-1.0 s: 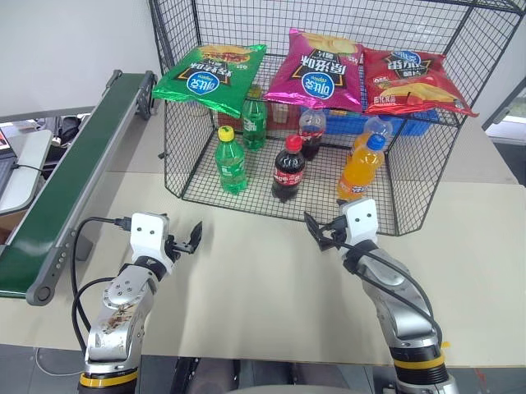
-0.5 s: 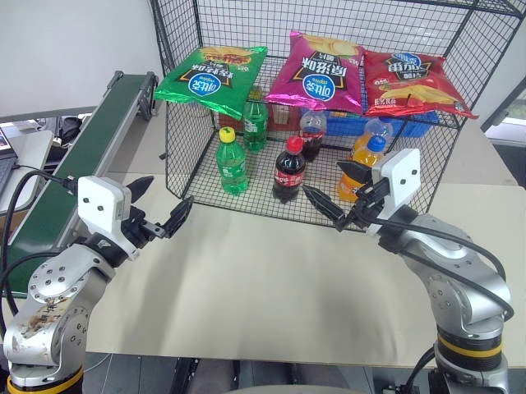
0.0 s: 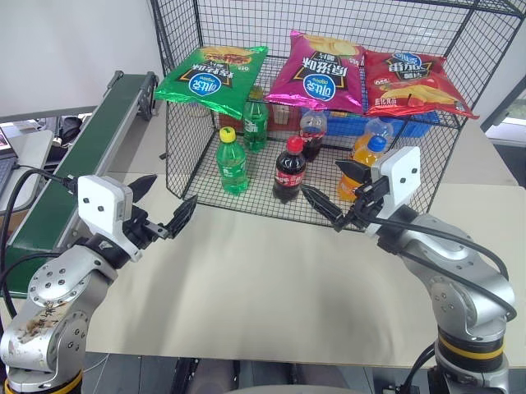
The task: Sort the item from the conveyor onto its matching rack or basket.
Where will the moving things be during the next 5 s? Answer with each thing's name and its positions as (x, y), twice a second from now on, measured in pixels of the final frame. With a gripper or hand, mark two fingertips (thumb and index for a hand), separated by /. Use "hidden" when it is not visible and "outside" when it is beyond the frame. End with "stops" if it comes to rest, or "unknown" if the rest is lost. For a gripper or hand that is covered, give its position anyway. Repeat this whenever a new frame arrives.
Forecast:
pink chip bag: (319, 71) (319, 71) (244, 52) (46, 18) (125, 79) (105, 96) (87, 124) (69, 153) (56, 181) (48, 181) (72, 127)
left gripper: (157, 175)/(197, 195) (156, 186)/(196, 204) (156, 189)/(196, 207) (152, 193)/(194, 210) (156, 201)/(196, 218) (111, 192)/(158, 200) (80, 187)/(110, 198) (50, 182)/(63, 196) (30, 178)/(34, 189) (25, 185)/(30, 192) (66, 121)/(67, 131)
right gripper: (301, 185)/(335, 162) (298, 188)/(332, 164) (297, 190)/(331, 166) (293, 195)/(325, 171) (290, 195)/(322, 171) (266, 187)/(289, 153) (238, 181)/(257, 137) (211, 174)/(225, 122) (196, 169)/(207, 112) (202, 171)/(213, 116) (254, 155)/(273, 111)
human hand: outside outside (231, 64)/(234, 79) (39, 7)/(39, 20) (104, 91)/(109, 102) outside outside outside outside outside outside

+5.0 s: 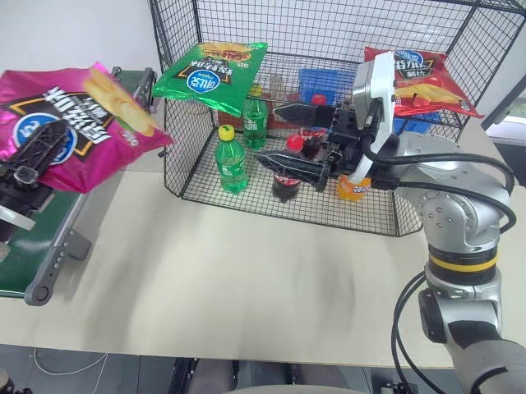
pink chip bag: (72, 127) (196, 95) (296, 63) (304, 60) (301, 63) (299, 63) (298, 63) (300, 64) (309, 67) (303, 64) (303, 62)
left gripper: (66, 121)/(67, 131) (192, 89)/(193, 97) (292, 56)/(292, 64) (299, 56)/(296, 68) (301, 76)/(295, 96) (238, 104)/(264, 120) (201, 92)/(233, 136) (207, 91)/(239, 137) (211, 86)/(244, 132) (218, 88)/(250, 135) (217, 86)/(250, 134)
right gripper: (254, 155)/(273, 111) (294, 109)/(331, 73) (321, 83)/(373, 49) (327, 90)/(380, 59) (310, 108)/(358, 76) (281, 118)/(315, 65) (277, 113)/(291, 68) (292, 100)/(294, 95) (310, 104)/(311, 99) (312, 105)/(313, 100) (318, 113)/(326, 80)

